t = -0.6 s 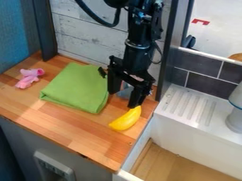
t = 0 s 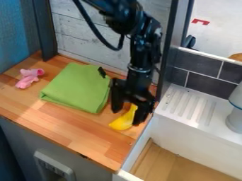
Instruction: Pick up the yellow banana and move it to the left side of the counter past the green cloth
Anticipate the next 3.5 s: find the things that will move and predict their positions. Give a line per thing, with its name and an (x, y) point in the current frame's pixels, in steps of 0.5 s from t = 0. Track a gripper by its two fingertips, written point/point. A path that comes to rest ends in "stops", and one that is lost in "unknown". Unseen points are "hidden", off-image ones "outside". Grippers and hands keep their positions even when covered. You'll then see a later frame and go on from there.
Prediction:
yellow banana: (127, 119) (108, 110) (88, 101) (64, 92) (20, 87) (6, 97) (4, 97) (1, 98)
black robot gripper: (115, 112)/(137, 124) (99, 104)/(118, 115) (82, 97)/(100, 106) (60, 90)/(77, 98) (16, 87)/(33, 91) (1, 95)/(19, 100) (1, 95)/(15, 101) (0, 96)/(11, 101)

